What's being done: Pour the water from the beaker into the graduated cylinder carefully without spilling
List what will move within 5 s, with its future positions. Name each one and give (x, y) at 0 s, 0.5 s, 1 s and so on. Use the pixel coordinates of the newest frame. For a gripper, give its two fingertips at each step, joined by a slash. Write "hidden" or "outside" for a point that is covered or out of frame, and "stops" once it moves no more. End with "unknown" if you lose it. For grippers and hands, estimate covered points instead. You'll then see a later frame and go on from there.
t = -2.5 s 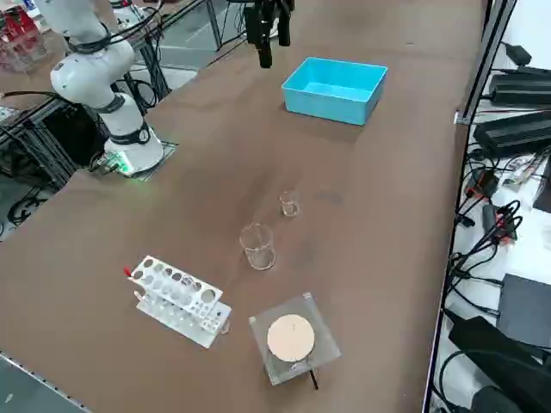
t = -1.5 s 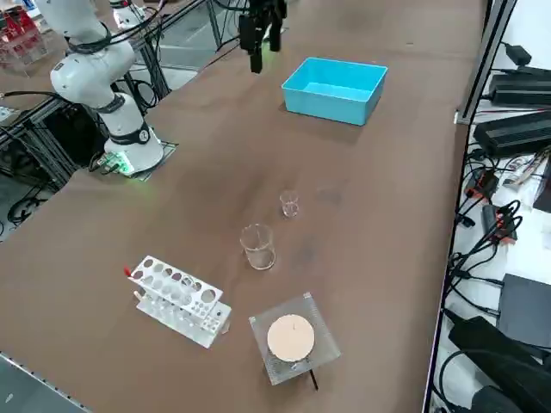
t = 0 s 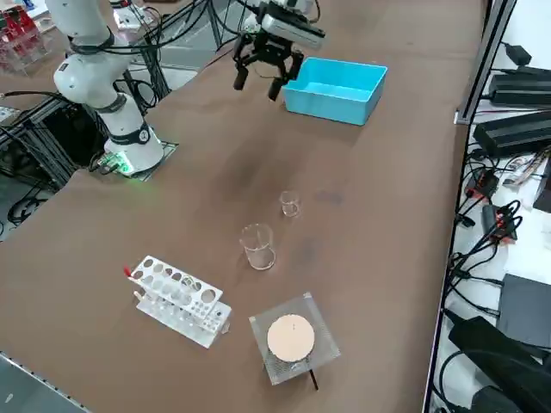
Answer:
gripper: (237, 89)/(272, 99) (259, 109)/(290, 122) (273, 136)/(302, 149) (278, 158)/(307, 169) (279, 174)/(307, 182) (277, 187)/(305, 194) (275, 194)/(303, 200) (273, 201)/(301, 208) (273, 204)/(300, 210) (277, 207)/(295, 211) (277, 204)/(296, 209)

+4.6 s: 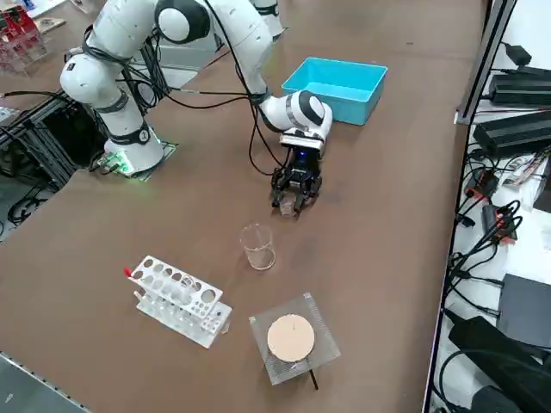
small glass beaker: (288, 204) (288, 194) (279, 193) (268, 195) (259, 197) (257, 199) (254, 201) (253, 202) (253, 204) (252, 206) (254, 210)
gripper: (277, 207)/(295, 211) (276, 200)/(295, 205) (268, 184)/(287, 192) (254, 195)/(274, 207) (244, 197)/(264, 209) (237, 200)/(257, 211) (238, 213)/(259, 223) (240, 202)/(261, 211) (241, 204)/(263, 211) (241, 208)/(263, 214) (245, 211)/(267, 215)

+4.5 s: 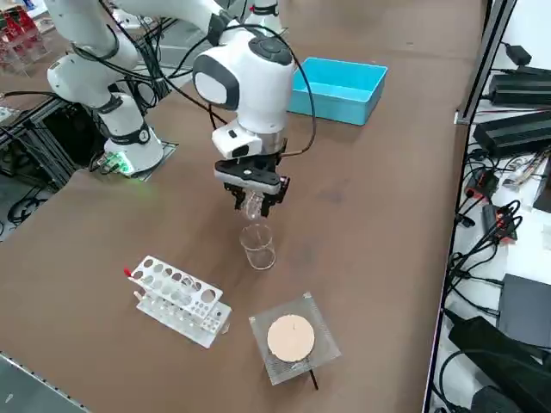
small glass beaker: (252, 206) (254, 210) (255, 211) (255, 211) (255, 211) (250, 213) (253, 207) (262, 194) (271, 180) (285, 176) (294, 178)
gripper: (241, 208)/(263, 214) (245, 211)/(267, 215) (246, 212)/(268, 217) (246, 212)/(269, 216) (246, 212)/(269, 216) (235, 221)/(258, 226) (239, 210)/(261, 218) (237, 197)/(258, 208) (253, 179)/(273, 190) (274, 178)/(293, 186) (287, 178)/(306, 183)

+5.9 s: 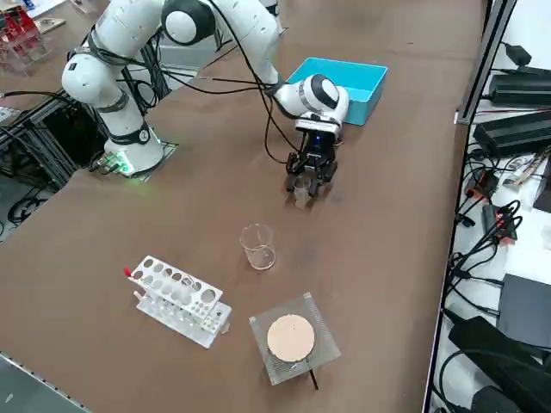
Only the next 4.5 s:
gripper: (291, 191)/(310, 196) (288, 192)/(306, 197) (286, 193)/(304, 198) (282, 188)/(310, 196) (287, 167)/(313, 177) (288, 133)/(315, 146) (279, 117)/(307, 132) (272, 95)/(304, 109) (263, 80)/(295, 78) (257, 72)/(280, 58)

